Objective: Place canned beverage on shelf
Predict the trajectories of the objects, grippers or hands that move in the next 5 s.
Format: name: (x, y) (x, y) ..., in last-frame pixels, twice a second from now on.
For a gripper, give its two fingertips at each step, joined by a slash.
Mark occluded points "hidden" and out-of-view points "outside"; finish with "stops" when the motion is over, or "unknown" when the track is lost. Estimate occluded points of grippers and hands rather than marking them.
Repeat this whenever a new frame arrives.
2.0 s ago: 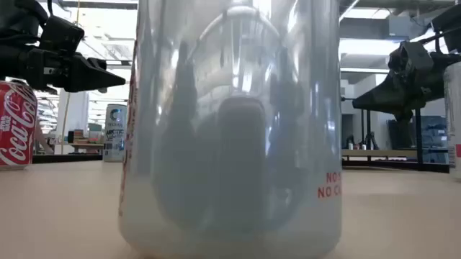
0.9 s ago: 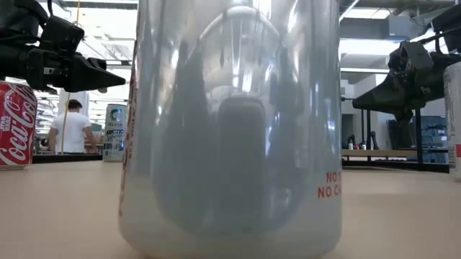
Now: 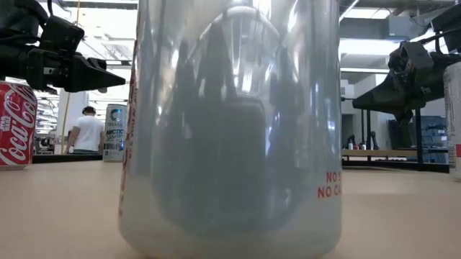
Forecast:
robot's right gripper: (346, 119)/(346, 120) (346, 118)/(346, 120) (346, 119)/(346, 120) (346, 118)/(346, 120) (342, 107)/(343, 109) outside outside outside (402, 17)/(400, 30) (437, 38)/(438, 51) outside/(445, 66)

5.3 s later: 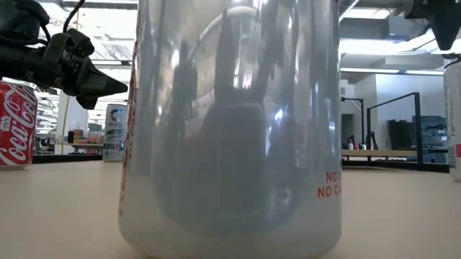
robot's right gripper: outside/(441, 66) outside/(437, 66) outside/(453, 64) (437, 41)/(447, 54) (430, 46)/(426, 58) (436, 57)/(439, 66) (426, 50)/(443, 63) (442, 60)/(454, 71) (439, 73)/(433, 81) (339, 61)/(340, 80) (237, 27)/(244, 51)

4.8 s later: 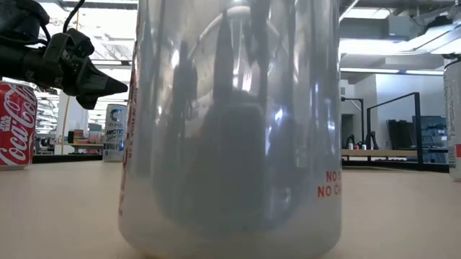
robot's right gripper: (265, 22)/(274, 50) (215, 54)/(228, 67) (220, 68)/(234, 81) (216, 99)/(231, 105) (220, 79)/(232, 89) (228, 41)/(222, 61) (228, 18)/(218, 46) (226, 33)/(221, 58) (223, 43)/(220, 64) (226, 46)/(217, 62) (229, 53)/(207, 47)

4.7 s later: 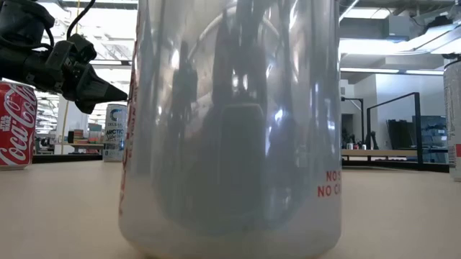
robot's right gripper: (230, 52)/(211, 54) (219, 41)/(202, 41) (203, 38)/(220, 58) (196, 67)/(219, 82) (198, 68)/(224, 80) (195, 79)/(221, 90) (194, 81)/(204, 87) (236, 63)/(234, 73) (249, 64)/(239, 75) (246, 61)/(237, 74) (219, 11)/(227, 40)

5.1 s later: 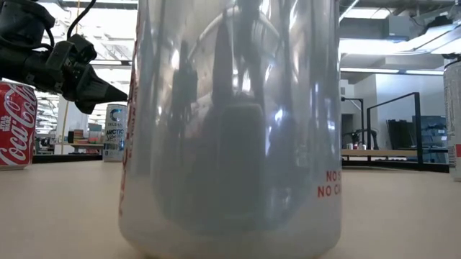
robot's right gripper: (223, 12)/(236, 42) (232, 37)/(260, 55) (231, 64)/(260, 76) (237, 71)/(265, 83) (244, 78)/(260, 86) (252, 65)/(238, 74) (228, 44)/(211, 62) (219, 32)/(196, 52) outside/(185, 22) outside (141, 23)/(182, 38)

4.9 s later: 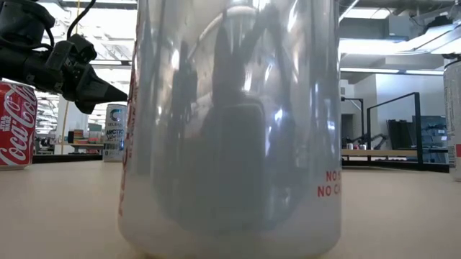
robot's right gripper: (141, 24)/(180, 39) (160, 55)/(199, 66) (148, 54)/(187, 68) (147, 45)/(187, 66) (155, 62)/(191, 83) (169, 49)/(179, 64) (211, 2)/(186, 28) (189, 22)/(165, 43) (189, 41)/(163, 64) (187, 19)/(160, 57) outside/(171, 10)

